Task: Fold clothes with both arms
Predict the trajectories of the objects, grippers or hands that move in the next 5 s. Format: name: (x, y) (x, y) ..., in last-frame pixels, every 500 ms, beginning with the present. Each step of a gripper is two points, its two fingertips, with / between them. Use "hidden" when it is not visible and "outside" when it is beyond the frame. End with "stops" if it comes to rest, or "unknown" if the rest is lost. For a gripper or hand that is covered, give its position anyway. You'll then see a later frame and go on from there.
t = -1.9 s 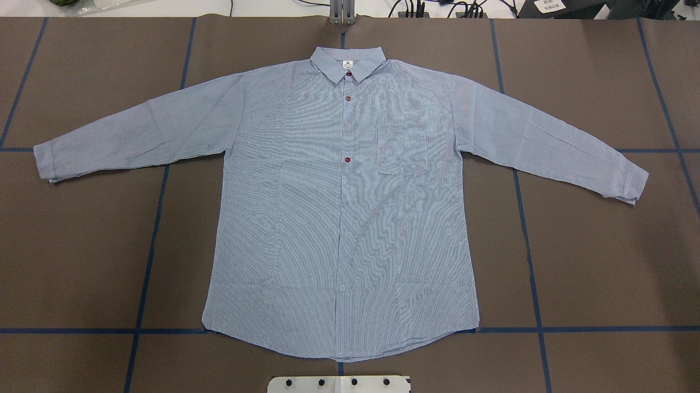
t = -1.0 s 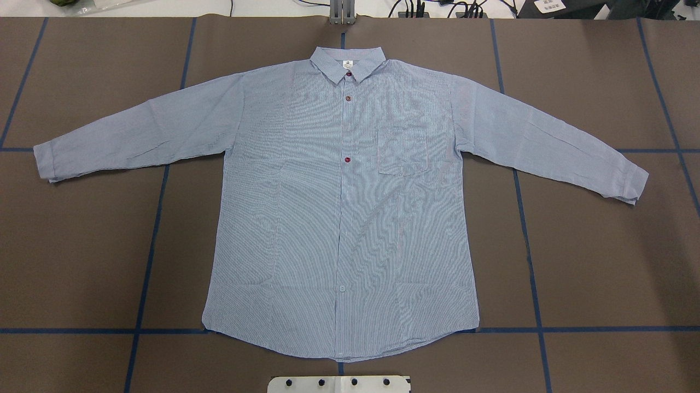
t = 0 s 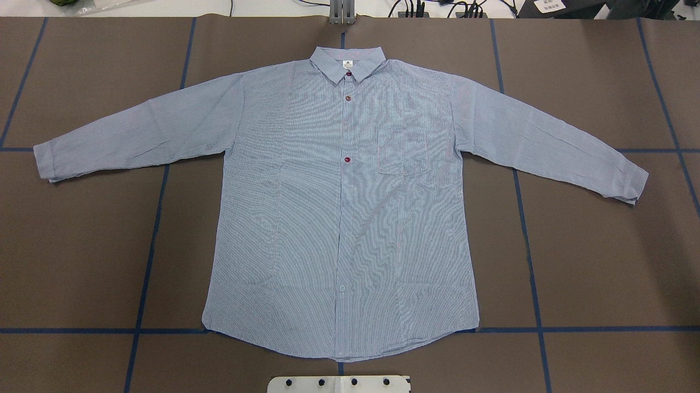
light blue striped shirt: (341, 196) (341, 196) (341, 196) (341, 196) (341, 196) (341, 196) (341, 196) (341, 196) (339, 196) (331, 197) (325, 198)
robot's right gripper: outside (681, 145)/outside (628, 163)/(663, 169) (621, 178)/(644, 183) (625, 186)/(645, 190) (623, 191)/(643, 194) (621, 194)/(638, 196) (626, 195)/(627, 195) (600, 172)/(600, 173) (500, 117)/(500, 117) (379, 92)/(380, 92)

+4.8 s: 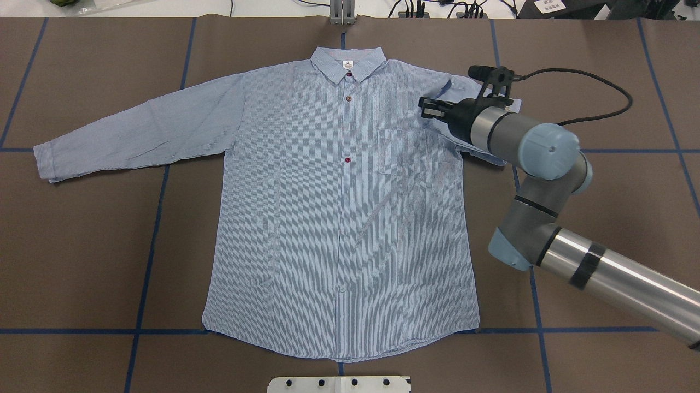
robot's left gripper: outside outside outside outside outside outside outside/(27, 136) (15, 159)/(46, 165) (29, 170)/(57, 172) (39, 169)/(57, 170) (43, 170)/(55, 170)
robot's right gripper: (417, 101)/(418, 101) (318, 92)/(319, 92) (294, 123)/(294, 123) (273, 130)/(291, 131) (268, 109)/(310, 113) (356, 74)/(400, 77) (502, 65)/(545, 62) (625, 77)/(664, 71) (649, 78)/(688, 74) (653, 83)/(692, 78) (655, 86)/(695, 81)

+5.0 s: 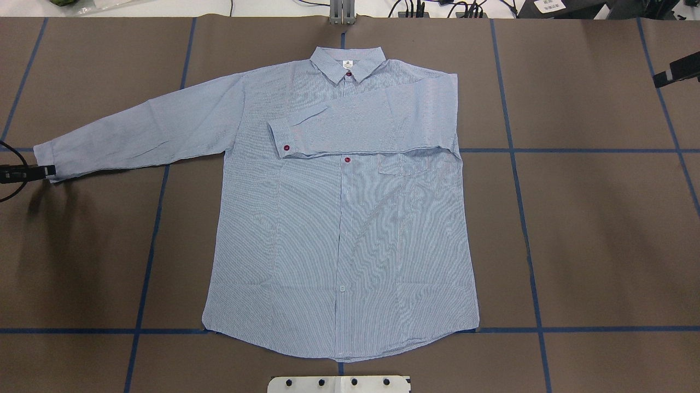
light blue striped shirt: (319, 201) (320, 201) (322, 201) (328, 202) (337, 205) (342, 208) stops
robot's left gripper: (42, 170)/(55, 170) (50, 171)/(50, 171) (76, 155)/(76, 155) (142, 102)/(142, 102) (279, 87)/(279, 87) (350, 106)/(350, 106) (380, 143)/(380, 143) (393, 163)/(413, 162) (359, 173)/(398, 178) (288, 195)/(327, 204) (205, 229)/(244, 236)
robot's right gripper: (655, 86)/(695, 81) (656, 86)/(695, 81) (656, 88)/(695, 82) (656, 88)/(696, 83) (656, 88)/(696, 83) (656, 88)/(696, 83) (656, 88)/(696, 83) (656, 87)/(695, 83) (613, 99)/(655, 99) (536, 168)/(582, 172) (495, 247)/(542, 253)

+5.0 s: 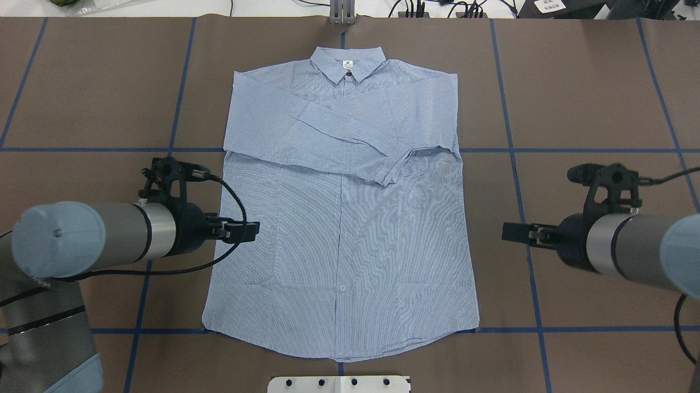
robot's left gripper: (208, 226)/(247, 234) (194, 274)/(234, 276) (192, 298)/(226, 301) (204, 306)/(217, 307) (202, 309)/(216, 311) (204, 315)/(216, 316) (207, 320)/(217, 321) (214, 320)/(215, 320) (223, 319)/(223, 319) (230, 319)/(231, 319) (233, 320)/(233, 320)
robot's right gripper: (497, 243)/(543, 250) (482, 272)/(528, 278) (480, 276)/(526, 281) (479, 277)/(525, 282) (479, 278)/(525, 283) (478, 279)/(525, 283) (478, 279)/(524, 284) (475, 285)/(522, 290) (471, 290)/(515, 296) (474, 293)/(504, 301) (479, 303)/(498, 309)

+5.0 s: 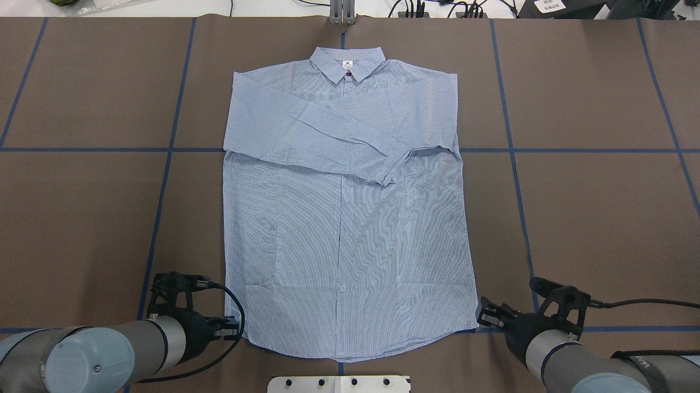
light blue striped shirt: (348, 209) (348, 209) (348, 209) (348, 209) (348, 209) (348, 209) (348, 209) (348, 209) (349, 210) (353, 232) (352, 267)
robot's left gripper: (232, 320)/(233, 320) (233, 321)/(234, 321) (234, 321)/(234, 321) (233, 321)/(234, 321) (233, 321)/(234, 321) (234, 321)/(234, 321) (234, 321)/(234, 322) (234, 321)/(234, 321) (236, 322)/(237, 322) (240, 329)/(241, 329) (192, 347)/(192, 347)
robot's right gripper: (479, 302)/(499, 308) (476, 316)/(494, 321) (477, 322)/(493, 326) (472, 327)/(484, 329) (472, 327)/(484, 329) (471, 321)/(483, 324) (463, 319)/(475, 321) (465, 316)/(475, 318) (471, 313)/(472, 313) (498, 317)/(498, 317) (528, 307)/(529, 307)

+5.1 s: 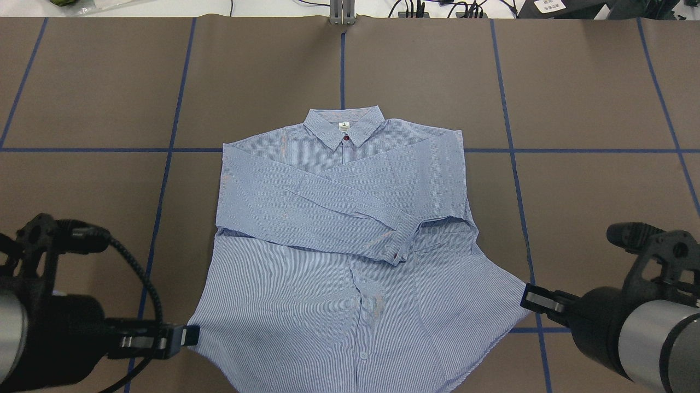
light blue striped shirt: (350, 271) (352, 225) (353, 192) (350, 189) (346, 188) (345, 184) (346, 179) stops
robot's left gripper: (195, 334)/(195, 334) (226, 227)/(227, 227) (225, 165)/(225, 165) (237, 138)/(238, 138) (244, 134)/(245, 134) (237, 116)/(237, 116) (230, 109)/(230, 109) (220, 114)/(239, 120) (192, 157)/(228, 168) (201, 221)/(235, 228) (212, 237)/(240, 242)
robot's right gripper: (526, 297)/(527, 297) (498, 219)/(499, 219) (499, 138)/(500, 139) (466, 110)/(467, 110) (458, 112)/(458, 112) (464, 104)/(464, 104) (461, 103)/(461, 103) (445, 99)/(468, 108) (454, 98)/(491, 113) stops

